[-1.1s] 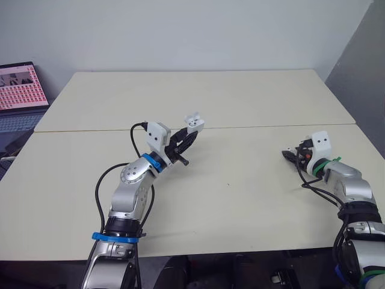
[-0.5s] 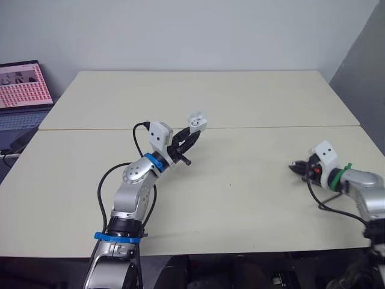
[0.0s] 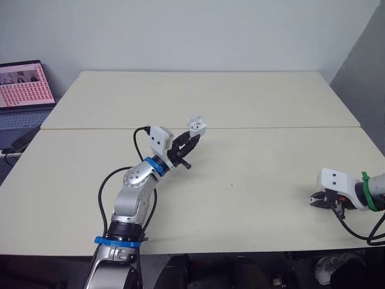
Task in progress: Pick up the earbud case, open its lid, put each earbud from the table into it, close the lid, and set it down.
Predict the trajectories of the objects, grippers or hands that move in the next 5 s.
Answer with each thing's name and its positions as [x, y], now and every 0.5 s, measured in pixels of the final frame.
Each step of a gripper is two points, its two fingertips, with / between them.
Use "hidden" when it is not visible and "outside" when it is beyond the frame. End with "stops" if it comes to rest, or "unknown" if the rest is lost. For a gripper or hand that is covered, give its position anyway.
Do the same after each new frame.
white earbud case: [197, 126] [197, 127] [197, 127] [207, 127] [224, 126] [225, 125] [225, 126] [231, 147] [232, 159] [222, 159] [214, 164]
white earbud: [313, 200] [308, 198] [302, 197] [274, 164] [232, 109] [230, 117] [229, 124] [236, 146] hidden hidden hidden
white earbud: [195, 128] [195, 128] [194, 128] [204, 127] [220, 125] [220, 125] [221, 126] [227, 147] hidden hidden hidden
left gripper: [192, 131]/[200, 135] [192, 132]/[200, 135] [192, 132]/[200, 136] [202, 131]/[209, 135] [218, 129]/[226, 134] [219, 129]/[227, 135] [219, 130]/[227, 135] [223, 149]/[230, 157] [225, 159]/[231, 168] [217, 161]/[222, 165] [207, 163]/[210, 165]
right gripper: [310, 204]/[311, 197] [305, 202]/[306, 196] [300, 201]/[301, 194] [271, 167]/[273, 161] [227, 111]/[231, 107] [226, 118]/[232, 113] [236, 110]/[243, 106] [243, 127]/[247, 125] [230, 150]/[233, 148] [239, 161]/[246, 148] [244, 174]/[254, 152]

